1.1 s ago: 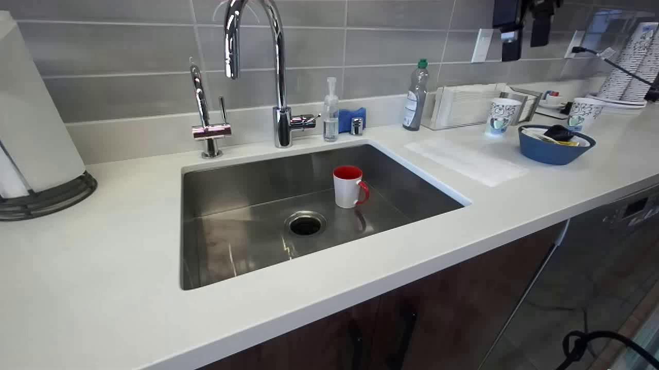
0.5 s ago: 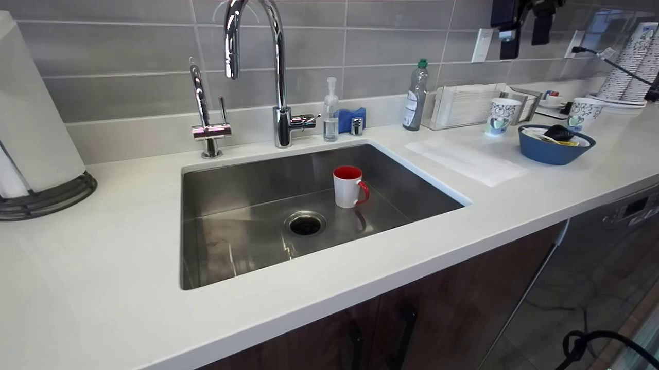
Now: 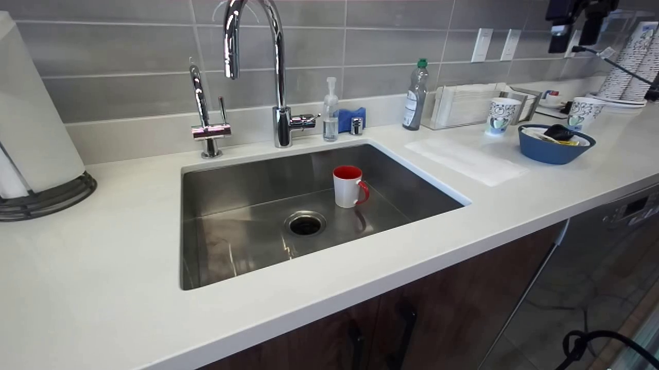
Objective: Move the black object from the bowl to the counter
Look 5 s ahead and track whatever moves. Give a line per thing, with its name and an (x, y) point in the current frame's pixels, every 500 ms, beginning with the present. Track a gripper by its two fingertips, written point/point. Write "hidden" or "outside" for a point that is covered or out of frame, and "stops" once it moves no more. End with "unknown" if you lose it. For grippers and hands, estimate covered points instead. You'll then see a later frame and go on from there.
black object: (558, 133) (558, 133) (558, 133) (558, 133) (558, 133) (558, 133) (558, 133) (559, 133) (560, 132) (563, 126) (570, 113)
gripper: (587, 45)/(559, 53) (617, 60)/(601, 58) (619, 65)/(604, 62) (612, 69)/(599, 66) (597, 93)/(582, 90) (593, 111)/(570, 111) (586, 124)/(559, 125) (578, 128)/(554, 130) (573, 131)/(557, 132) (564, 129)/(559, 130) (564, 123)/(561, 123)

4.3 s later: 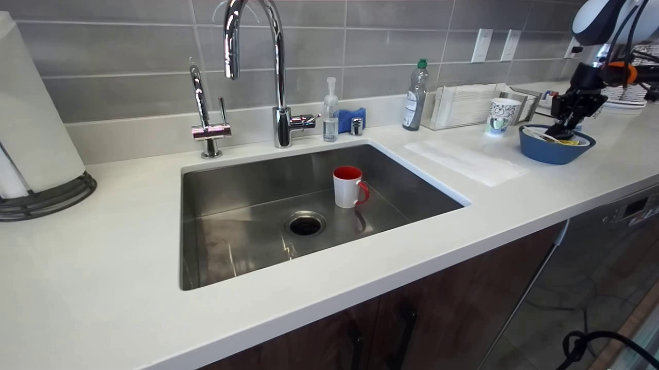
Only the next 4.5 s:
black object: (560, 132) (567, 119) (573, 107) (578, 98) (580, 94) (570, 97) (549, 110) (535, 121) stops
gripper: (569, 130)/(557, 131) (562, 127)/(559, 127) (571, 112)/(568, 112) (588, 87)/(585, 88) (587, 88)/(584, 89) (578, 89)/(575, 90) (550, 106)/(548, 107) (552, 109)/(540, 112) (569, 100)/(544, 106) (561, 94)/(538, 98)

